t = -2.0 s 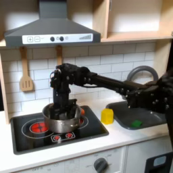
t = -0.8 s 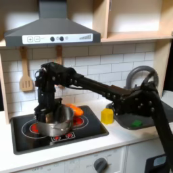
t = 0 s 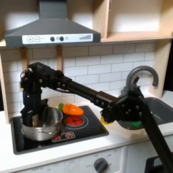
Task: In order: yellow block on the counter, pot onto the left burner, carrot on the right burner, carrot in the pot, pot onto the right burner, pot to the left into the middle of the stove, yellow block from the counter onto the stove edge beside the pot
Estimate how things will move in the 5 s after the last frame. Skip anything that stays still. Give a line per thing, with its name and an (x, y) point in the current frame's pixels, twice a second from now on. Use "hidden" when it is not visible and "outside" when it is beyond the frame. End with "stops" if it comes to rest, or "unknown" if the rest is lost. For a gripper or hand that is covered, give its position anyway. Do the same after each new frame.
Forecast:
gripper: (34, 122) (38, 123) (46, 116) (51, 106) (60, 104) (70, 106) (75, 103) (75, 104) (73, 109) (71, 110) (70, 111)

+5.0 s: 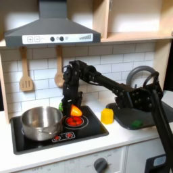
orange toy carrot: (71, 110) (72, 107) (74, 104) (77, 106) (79, 114) (82, 119) (84, 120) (84, 120) (83, 120) (83, 120) (80, 120)
gripper: (70, 111) (72, 110) (73, 104) (77, 106) (79, 113) (82, 121) (84, 122) (84, 122) (84, 122) (83, 112) (83, 105)

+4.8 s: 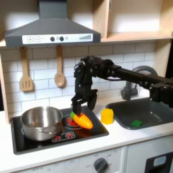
gripper: (83, 110) (85, 98) (93, 101) (97, 110) (105, 117) (107, 119) (107, 119) (100, 121) (96, 114) (93, 97) (88, 85)

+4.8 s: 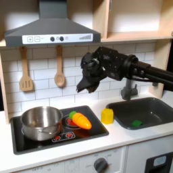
gripper: (90, 89) (86, 76) (84, 69) (77, 61) (71, 56) (68, 50) (70, 47) (69, 45) (67, 43) (63, 43) (61, 42)

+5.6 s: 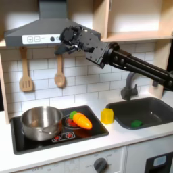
gripper: (67, 46) (78, 59) (84, 85) (90, 104) (89, 111) (90, 109) (89, 109) (83, 114) (83, 117) (83, 121) (82, 125)

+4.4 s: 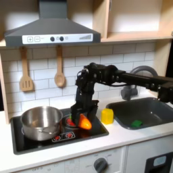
orange toy carrot: (81, 120) (81, 120) (81, 121) (81, 120) (82, 111) (78, 105) (72, 100) (63, 101) (55, 105) (48, 110) (46, 116)
gripper: (83, 120) (83, 125) (81, 123) (81, 122) (83, 113) (80, 102) (71, 101) (61, 100) (51, 105) (47, 110) (46, 116)

